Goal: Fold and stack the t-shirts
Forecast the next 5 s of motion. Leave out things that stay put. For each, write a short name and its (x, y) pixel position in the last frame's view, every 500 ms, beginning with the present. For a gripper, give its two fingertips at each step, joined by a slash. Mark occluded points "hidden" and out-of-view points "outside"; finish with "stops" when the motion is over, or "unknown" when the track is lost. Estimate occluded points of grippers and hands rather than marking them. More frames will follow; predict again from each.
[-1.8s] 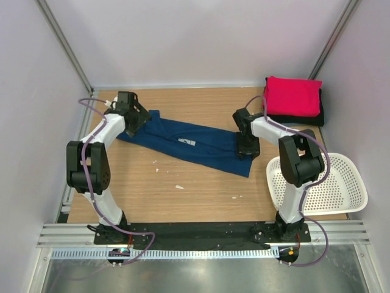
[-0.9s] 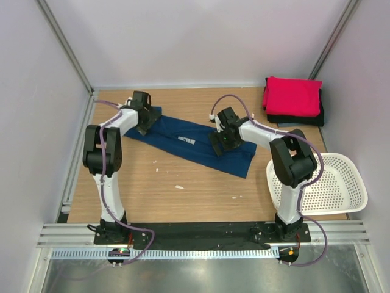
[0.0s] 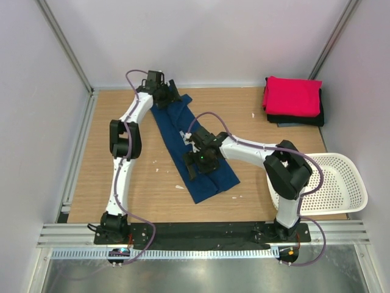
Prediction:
dark blue t-shirt: (191, 149) (191, 147) (191, 146) (191, 146) (182, 155) stops
robot's left gripper: (170, 106)/(182, 100) (154, 93)/(169, 84) (180, 159)/(194, 152) (193, 174)/(206, 167) (174, 184)/(189, 178) (177, 182)/(193, 179) (171, 185)/(179, 183) (162, 204)/(166, 202) (167, 206)/(169, 205) (168, 206)/(168, 206) (162, 207)/(162, 207)
robot's right gripper: (190, 180)/(206, 174) (188, 140)/(207, 136) (225, 139)/(245, 140) (229, 139)/(248, 140) (228, 146)/(248, 148) (216, 140)/(235, 141) (181, 145)/(195, 143) (172, 163)/(179, 161) (175, 168)/(180, 167) (177, 168)/(177, 168) (179, 166)/(180, 166)

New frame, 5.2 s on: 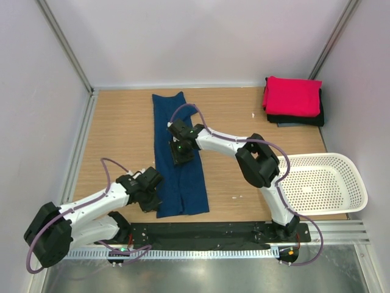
robot's left gripper: (158, 208)/(158, 208) (149, 194)/(152, 193) (149, 162)/(163, 155) (159, 126)/(171, 120) (167, 114)/(175, 110) (165, 113)/(172, 110) (168, 114)/(171, 112) (170, 113)/(170, 113) (169, 112)/(169, 112) (167, 121)/(167, 121) (169, 131)/(169, 131)
robot's right gripper: (175, 166)/(181, 164) (194, 113)/(203, 114) (196, 111)/(206, 112) (193, 108)/(200, 110) (193, 108)/(197, 110) (193, 109)/(196, 110) (194, 109)/(195, 109) (194, 108)/(194, 108) (193, 99)/(193, 99) (178, 93)/(178, 93) (177, 107)/(179, 107)

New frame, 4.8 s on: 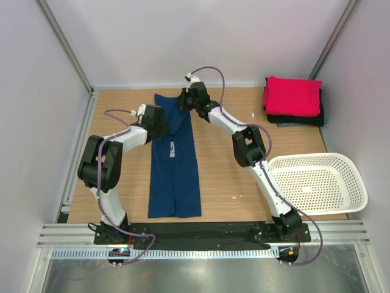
dark blue t-shirt: (174, 158) (174, 158) (174, 158) (174, 158) (174, 158) (174, 158) (174, 158) (174, 158) (174, 158) (174, 158) (173, 147)
robot's left gripper: (168, 130)/(168, 130) (164, 137)/(171, 131) (178, 98)/(183, 96) (184, 120)/(185, 119) (162, 115)/(173, 110) (146, 206)/(152, 201) (144, 215)/(149, 209) (144, 220)/(149, 213) (146, 218)/(150, 215) (147, 210)/(147, 210) (150, 174)/(151, 174)
robot's right gripper: (177, 104)/(177, 104) (173, 100)/(185, 99) (198, 88)/(215, 89) (213, 129)/(230, 131) (191, 168)/(207, 165) (194, 211)/(210, 211) (192, 212)/(206, 213) (192, 211)/(203, 211) (192, 212)/(201, 212) (196, 210)/(196, 210) (191, 167)/(192, 167)

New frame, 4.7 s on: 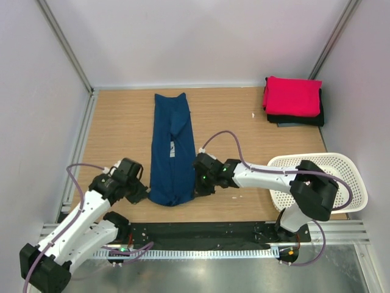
dark blue t-shirt: (173, 153) (173, 143) (174, 135) (174, 134) stops
robot's left gripper: (147, 195)/(148, 195) (152, 157)/(152, 157) (151, 140)/(151, 140) (152, 134)/(153, 134) (145, 126)/(159, 118) (166, 146)/(166, 146) (167, 136)/(167, 136) (169, 134)/(169, 134) (152, 126)/(162, 120) (146, 175)/(153, 167) (147, 165)/(153, 159)
robot's right gripper: (193, 195)/(193, 195) (192, 150)/(192, 150) (193, 138)/(194, 139) (190, 136)/(191, 136) (187, 120)/(198, 122) (189, 133)/(190, 133) (188, 132)/(188, 132) (189, 133)/(189, 133) (186, 129)/(198, 129) (197, 162)/(209, 165) (192, 162)/(201, 165)

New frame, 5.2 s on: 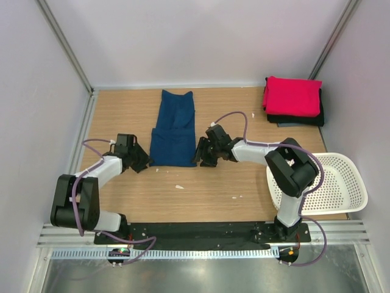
dark blue t-shirt: (174, 131) (175, 134) (178, 147) (181, 160) (181, 156) (180, 153) (181, 149) (180, 144) (180, 138) stops
robot's left gripper: (147, 166)/(152, 160) (152, 162)/(152, 162) (156, 180)/(156, 180) (152, 182)/(152, 182) (152, 165)/(152, 165) (150, 151)/(150, 150) (152, 140)/(152, 140) (154, 131)/(154, 130) (145, 125)/(157, 115) (149, 134)/(160, 126) (152, 133)/(161, 126)
robot's right gripper: (192, 162)/(200, 165) (195, 164)/(196, 165) (206, 176)/(206, 176) (216, 181)/(216, 181) (213, 154)/(213, 154) (208, 137)/(208, 137) (205, 131)/(205, 131) (201, 119)/(202, 120) (197, 113)/(208, 116) (193, 117)/(202, 117) (193, 118)/(200, 118)

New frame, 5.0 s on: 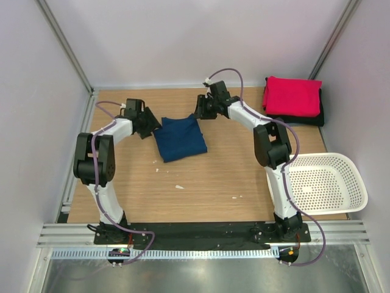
dark blue t-shirt: (180, 138) (180, 137) (181, 132) (182, 129) stops
robot's left gripper: (152, 133)/(161, 126) (159, 128)/(159, 128) (161, 117)/(161, 117) (164, 108)/(165, 108) (162, 107)/(170, 101) (166, 88)/(167, 88) (171, 115)/(171, 114) (169, 114)/(173, 111) (156, 98)/(167, 91) (170, 127)/(170, 126) (167, 129)/(174, 124)
robot's right gripper: (193, 118)/(200, 118) (194, 120)/(194, 120) (197, 110)/(197, 110) (206, 108)/(206, 108) (206, 107)/(213, 109) (206, 95)/(207, 95) (205, 110)/(206, 110) (207, 117)/(209, 118) (201, 100)/(216, 103) (194, 119)/(196, 119) (196, 126)/(201, 127)

